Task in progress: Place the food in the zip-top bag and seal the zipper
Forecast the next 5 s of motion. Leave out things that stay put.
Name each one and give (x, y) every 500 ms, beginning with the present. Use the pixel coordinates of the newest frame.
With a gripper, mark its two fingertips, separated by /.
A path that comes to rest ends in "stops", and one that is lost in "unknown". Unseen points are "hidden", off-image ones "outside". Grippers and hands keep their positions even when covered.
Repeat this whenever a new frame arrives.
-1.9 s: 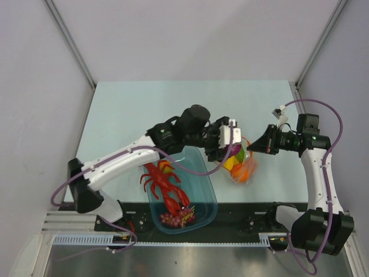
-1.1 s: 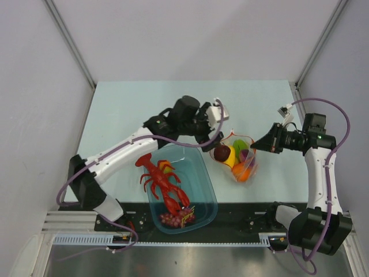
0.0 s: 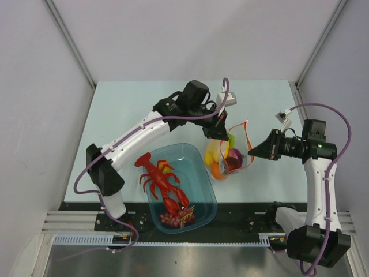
clear zip-top bag with orange zipper: (228, 154) (233, 158) (229, 158) (227, 159) (227, 158) (229, 152) (230, 165) (231, 171) stops
purple toy onion: (234, 156) (240, 163) (237, 159) (235, 157) (235, 157) (237, 154) (230, 171) (225, 176) (223, 176) (223, 175) (223, 173)
dark red toy fruit: (231, 164) (231, 171) (228, 168) (227, 166) (223, 162) (217, 156) (208, 159) hidden hidden hidden hidden
yellow toy mango: (220, 149) (228, 154) (221, 155) (217, 156) (222, 151) (231, 140) (236, 156) (234, 162) stops
green toy starfruit: (230, 142) (237, 148) hidden hidden hidden (243, 141) (246, 166) (243, 175) stops
orange toy pumpkin: (218, 170) (232, 178) (232, 175) (232, 174) (229, 171) (224, 165) (214, 168) (213, 171) (211, 170) (210, 168) (210, 165)
yellow toy lemon: hidden hidden hidden hidden hidden (247, 144) (246, 174) (244, 181) (240, 185) stops
toy peach: hidden hidden hidden hidden hidden (237, 163) (229, 180) (225, 183) hidden hidden (222, 181)
robot's left gripper: (228, 139)/(228, 139) (227, 147)/(227, 147) (227, 146)/(232, 152) (226, 147)/(233, 152) (228, 149)/(228, 149) (231, 139)/(231, 139) (216, 160)/(216, 160) (216, 160)/(216, 160) (219, 158)/(219, 158) (220, 156)/(220, 156) (222, 153)/(222, 153)
robot's right gripper: (249, 152)/(249, 152) (242, 153)/(242, 153) (236, 140)/(236, 140) (231, 141)/(231, 141) (229, 141)/(229, 141) (255, 127)/(268, 127) (255, 154)/(264, 143) (247, 165)/(253, 150) (242, 163)/(245, 151) (242, 168)/(246, 156) (246, 163)/(248, 159)

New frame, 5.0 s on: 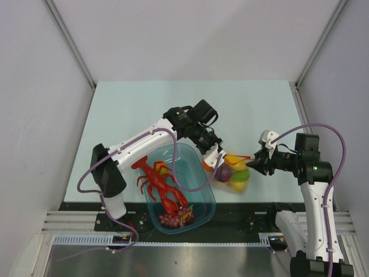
clear zip-top bag with orange zipper: (228, 172) (227, 170) (229, 170) (231, 168) (232, 168) (232, 168) (232, 167) (232, 168) (232, 165) stops
purple toy onion: (223, 173) (222, 170) (223, 171) (224, 171) (225, 171) (226, 171) (226, 172) (227, 171) (225, 168) (227, 166) (230, 170)
green toy starfruit: (240, 175) (239, 173) (240, 174) (241, 176) (243, 177) (243, 177) (244, 177) (245, 177) (244, 173) (245, 172) (249, 174)
orange toy pumpkin: (210, 164) (209, 163) (211, 162) (215, 162) (219, 163) (219, 161) (219, 161) (220, 161) (217, 160) (221, 156) (221, 159)
yellow toy lemon: (238, 184) (237, 181) (239, 183) (241, 188) (243, 189) (243, 189) (244, 188) (244, 189) (244, 184) (244, 180) (247, 183)
toy peach: (222, 181) (221, 179) (223, 181) (225, 182) (227, 184) (227, 184) (228, 184) (228, 184) (227, 181) (229, 175) (231, 179)
robot's left gripper: (222, 153)/(222, 153) (221, 151)/(221, 151) (223, 148)/(221, 151) (240, 135)/(235, 152) (253, 148)/(249, 161) (254, 154)/(252, 159) (250, 155)/(250, 156) (239, 152)/(239, 153) (232, 145)/(231, 146) (238, 151)/(237, 152) (238, 152)/(237, 153)
robot's right gripper: (246, 164)/(249, 157) (247, 164)/(250, 156) (248, 158)/(248, 158) (249, 159)/(249, 159) (249, 158)/(249, 158) (249, 158)/(249, 158) (249, 158)/(249, 158) (252, 157)/(252, 157) (250, 162)/(256, 149) (247, 160)/(251, 147) (246, 155)/(246, 155)

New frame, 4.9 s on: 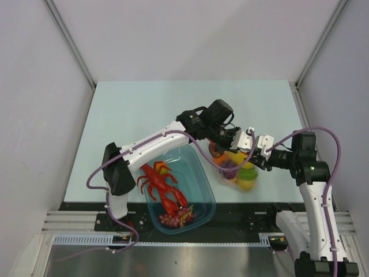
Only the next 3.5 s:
clear zip-top bag with orange zipper: (234, 165) (238, 167) (238, 164) (256, 144) (276, 122) (266, 125) (264, 133) (263, 136)
purple toy onion: (229, 169) (234, 171) (236, 169) (253, 148) (272, 124) hidden hidden hidden
dark red toy fruit: (216, 149) (220, 153) (221, 150) (240, 130) (260, 107) (248, 125) (245, 135) (245, 137)
yellow toy mango: (241, 159) (245, 160) (246, 157) (262, 137) (281, 115) (269, 121) (266, 130) (266, 133)
green toy starfruit: (247, 174) (253, 174) (254, 172) (271, 151) (288, 129) (284, 127) hidden hidden
orange toy pumpkin: (221, 158) (224, 163) (224, 161) (243, 140) (265, 117) (258, 119) (255, 125) (255, 126)
yellow toy lemon: (246, 182) (251, 185) (252, 182) (270, 162) (288, 140) (289, 124) (289, 129) hidden
toy peach: (231, 178) (234, 182) (234, 180) (252, 159) (273, 135) hidden hidden hidden
robot's left gripper: (238, 152)/(238, 153) (228, 147)/(227, 148) (205, 137)/(205, 138) (199, 114)/(201, 133) (188, 95)/(195, 112) (182, 100)/(191, 116) (178, 102)/(189, 117) (159, 87)/(174, 96)
robot's right gripper: (245, 158)/(246, 154) (251, 154)/(251, 154) (255, 152)/(255, 152) (271, 122)/(271, 122) (292, 97)/(292, 97) (264, 135)/(264, 135) (263, 165)/(268, 153) (258, 133)/(273, 119)

